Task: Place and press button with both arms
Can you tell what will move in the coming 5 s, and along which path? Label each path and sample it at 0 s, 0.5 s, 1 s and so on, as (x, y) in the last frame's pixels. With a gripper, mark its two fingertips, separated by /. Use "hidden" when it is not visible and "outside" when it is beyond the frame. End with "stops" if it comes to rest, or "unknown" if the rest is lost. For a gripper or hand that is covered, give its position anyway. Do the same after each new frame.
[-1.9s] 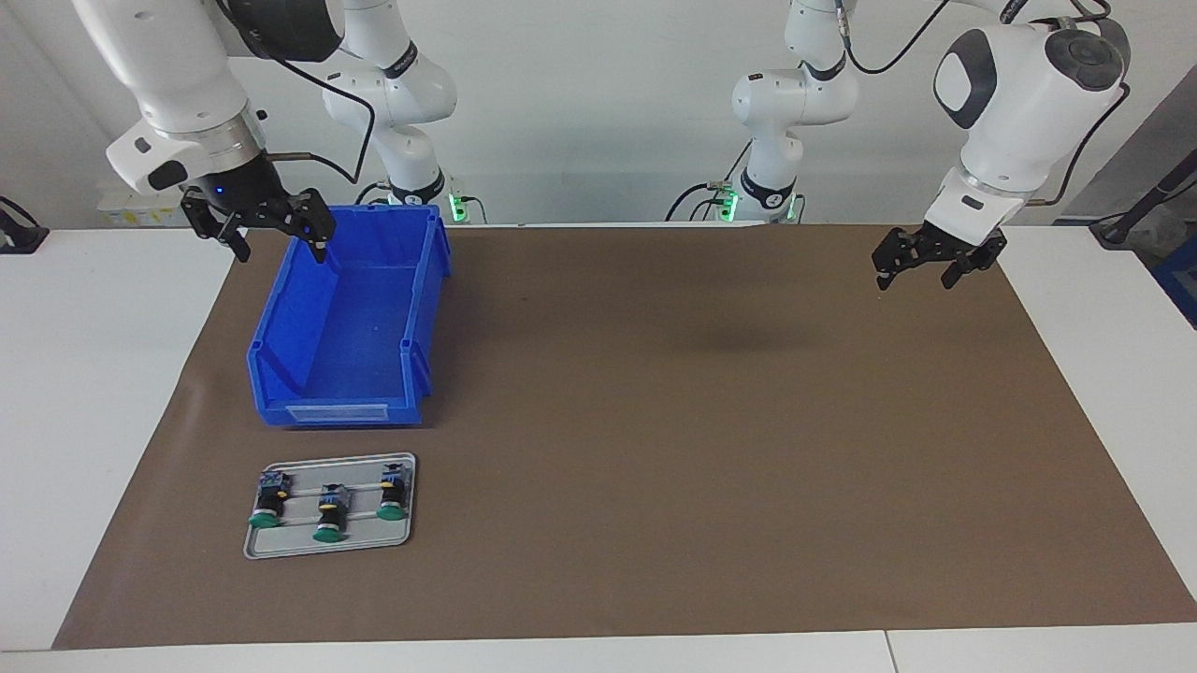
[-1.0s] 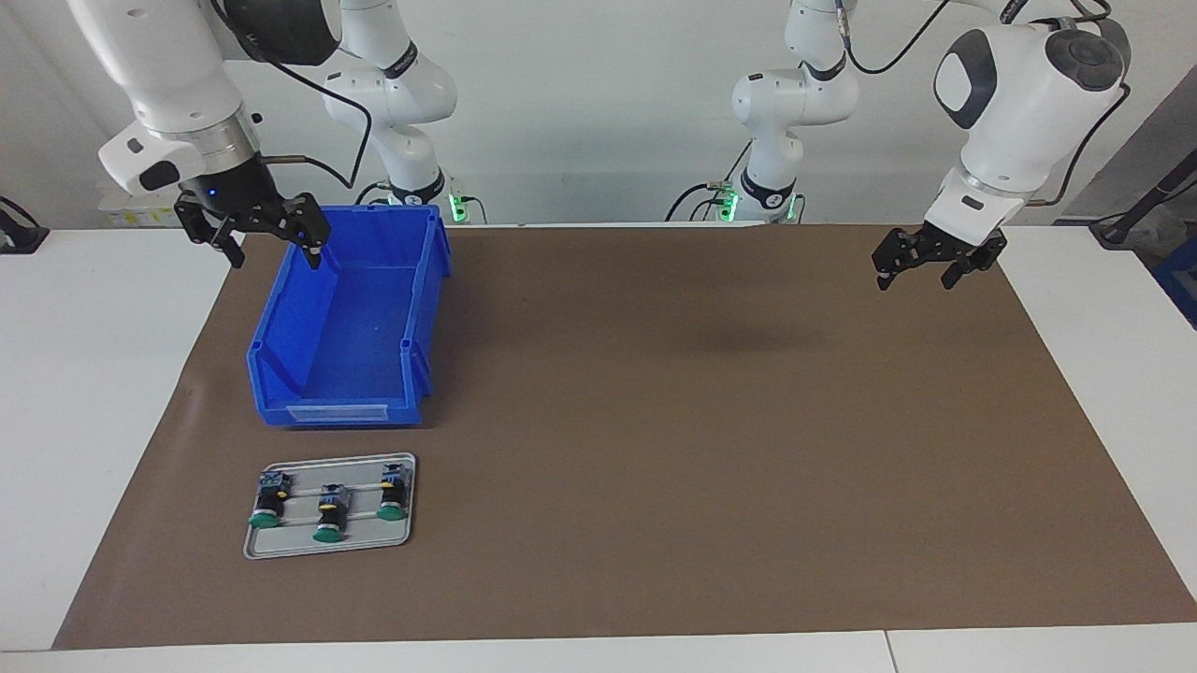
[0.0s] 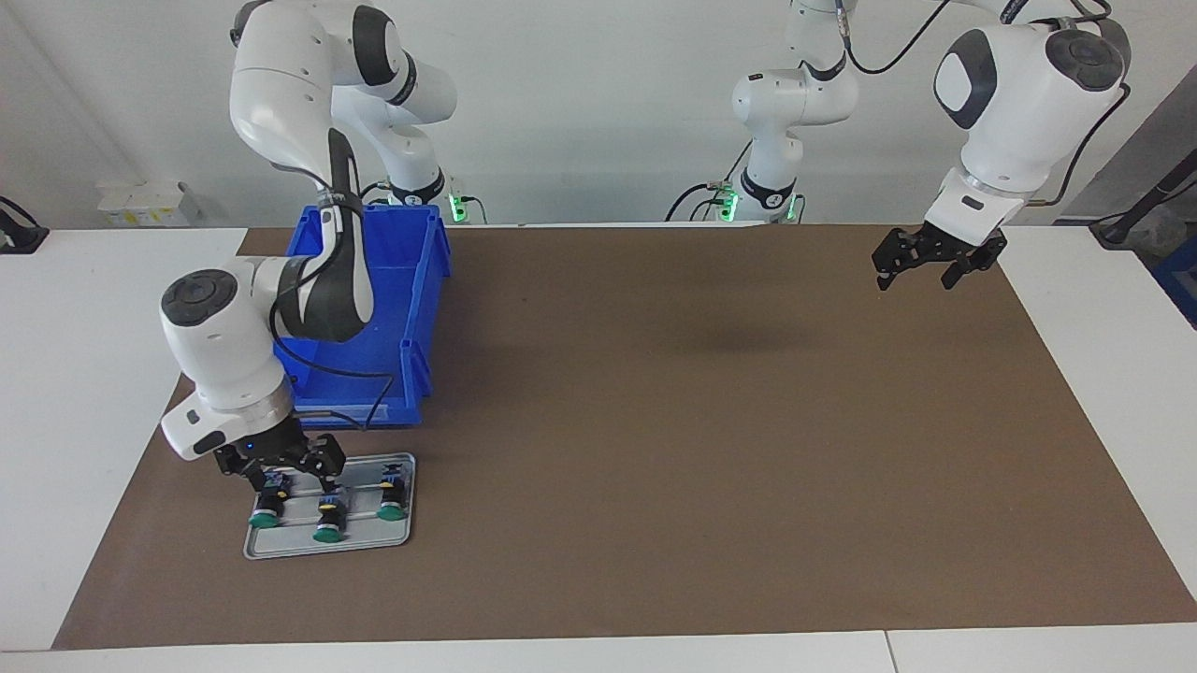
green-capped push button: (331, 512) (331, 512) (333, 493) (335, 474) (337, 455) (516, 395) (626, 354) (670, 362) stops
robot's left gripper: (887, 284)/(947, 282) (887, 284)/(947, 282) (886, 284)/(947, 282) (883, 283)/(944, 284) (878, 281)/(939, 286) (882, 281)/(942, 286) (882, 281)/(942, 286) (881, 281)/(941, 286) (864, 281)/(925, 288) (841, 280)/(903, 291) (828, 278)/(886, 308)
robot's right gripper: (261, 486)/(325, 487) (284, 517)/(342, 515) (313, 519)/(340, 517) (301, 513)/(321, 514) (334, 446)/(343, 461) (511, 390)/(514, 407) (627, 346)/(629, 361) (670, 361)/(673, 374) (663, 354)/(667, 373) (635, 324)/(648, 363) (482, 339)/(508, 380)

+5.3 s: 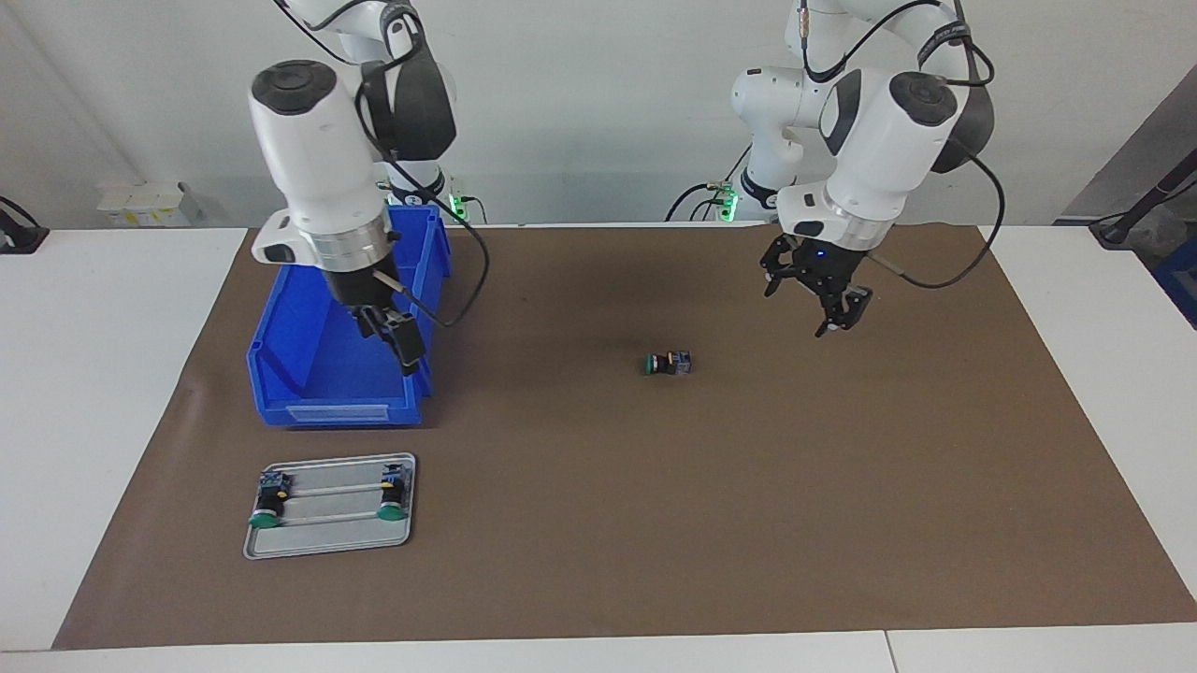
green-capped push button: (668, 363) (668, 363) (668, 363) (668, 363) (668, 363) (668, 363) (668, 364) (669, 367) (685, 373) (710, 381) (742, 381)
robot's left gripper: (775, 294)/(823, 331) (707, 304)/(733, 342) (676, 306)/(695, 346) (656, 326)/(673, 365) (646, 338)/(663, 375) (649, 342)/(666, 379) (651, 351)/(664, 379) (656, 363)/(663, 377) (662, 371)/(669, 385) (695, 385)/(706, 399) (731, 378)/(742, 393)
robot's right gripper: (372, 335)/(410, 371) (246, 285)/(305, 304) (244, 253)/(309, 265) (218, 255)/(285, 261) (228, 254)/(299, 258) (232, 243)/(302, 247) stops

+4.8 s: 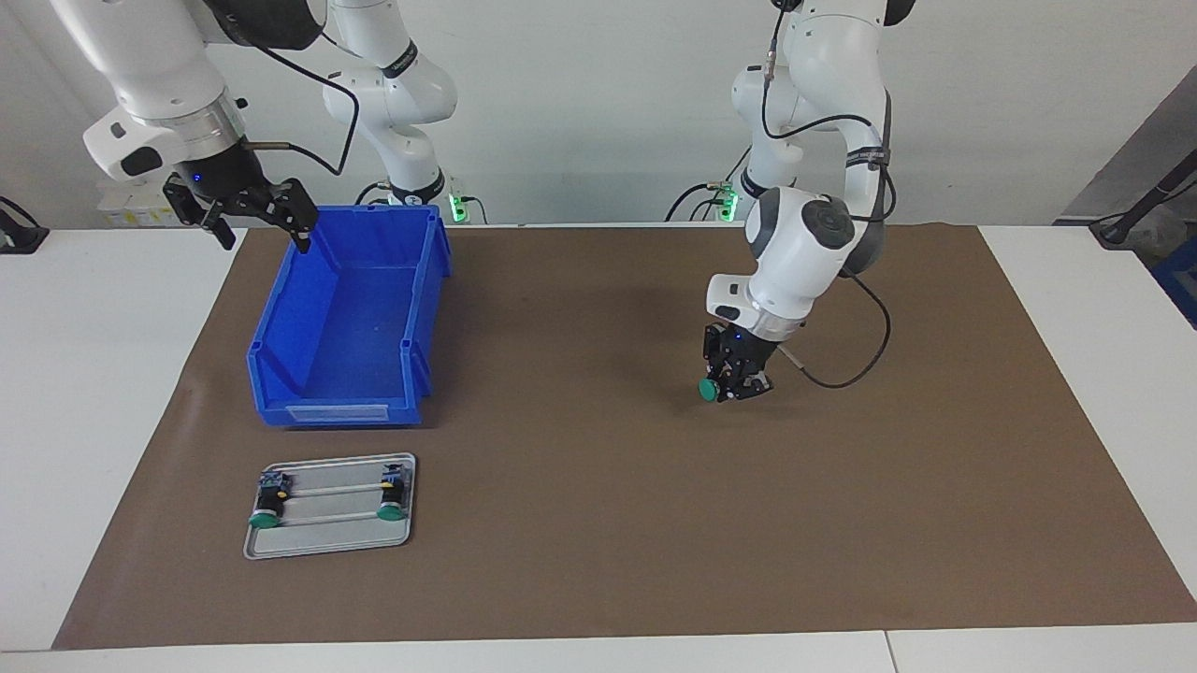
green-capped push button: (724, 385) (765, 376) (770, 370) (760, 362) (746, 353) (720, 344) (713, 344) (707, 363) (692, 371) stops
robot's left gripper: (712, 384)/(723, 399) (752, 374)/(763, 390) (760, 369)/(770, 385) (755, 362)/(766, 377) (732, 356)/(742, 370) (706, 345)/(715, 359) (701, 341)/(712, 355) (695, 357)/(707, 372) (682, 364)/(694, 381) (676, 361)/(693, 385) (676, 353)/(703, 391)

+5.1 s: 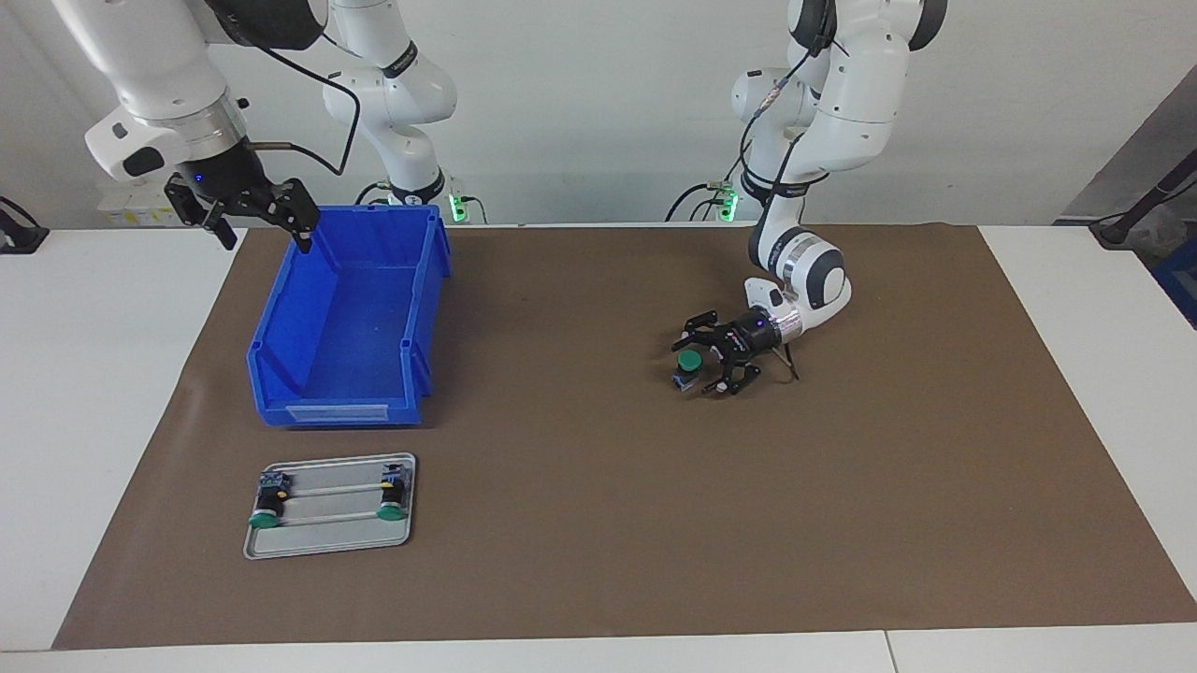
robot's left gripper: (676, 352)/(704, 391) (692, 356)/(722, 395) (752, 353)/(783, 398) (812, 329)/(837, 382) (826, 296)/(872, 338) (751, 286)/(806, 307) (716, 294)/(769, 296) (701, 341)/(703, 341) (692, 341)/(692, 341) (683, 340)/(684, 340) (683, 344)/(683, 344)

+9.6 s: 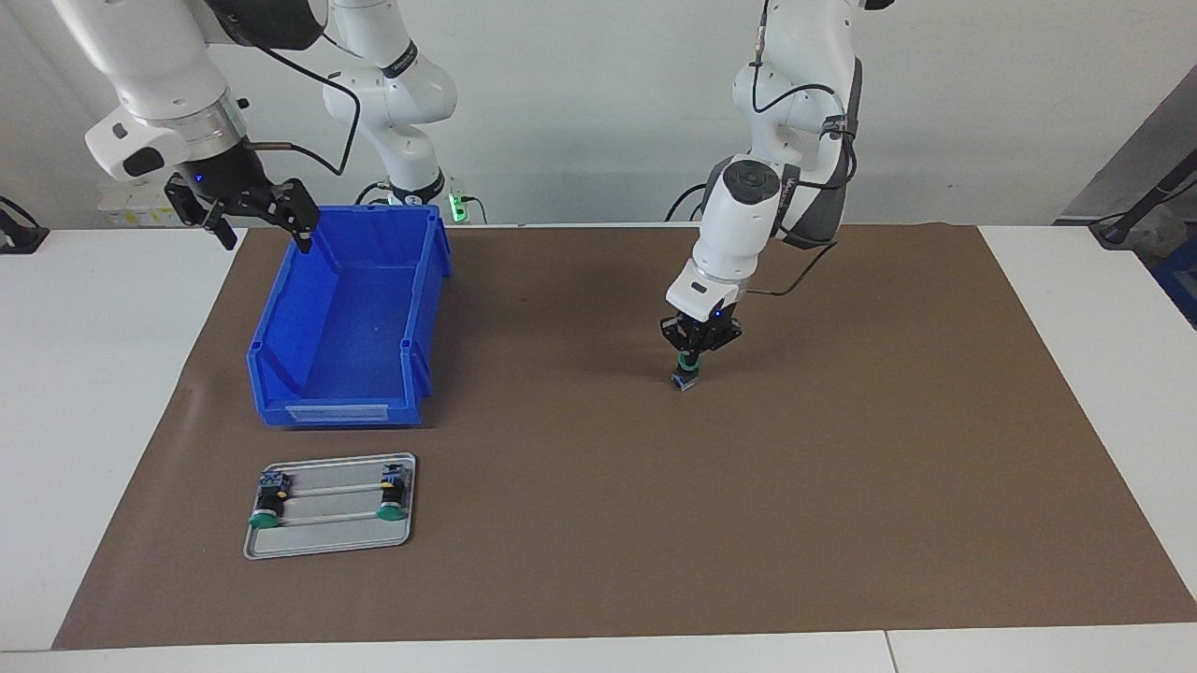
green-capped push button: (686, 370) (686, 370) (686, 370) (686, 370) (686, 370) (686, 370) (686, 370) (685, 368) (628, 365) (507, 348) (367, 327)
robot's left gripper: (689, 362)/(689, 362) (719, 356)/(719, 356) (846, 335)/(847, 335) (920, 296)/(921, 296) (907, 286)/(954, 287) (895, 307)/(960, 308) (893, 307)/(958, 307) (896, 304)/(959, 305) stops
robot's right gripper: (234, 244)/(304, 248) (234, 244)/(304, 248) (281, 247)/(349, 251) (471, 275)/(529, 288) (609, 313)/(653, 336) (661, 332)/(700, 357) (669, 351)/(707, 374) (680, 362)/(697, 372) (635, 367)/(655, 377) (479, 335)/(504, 341) (335, 313)/(361, 312)

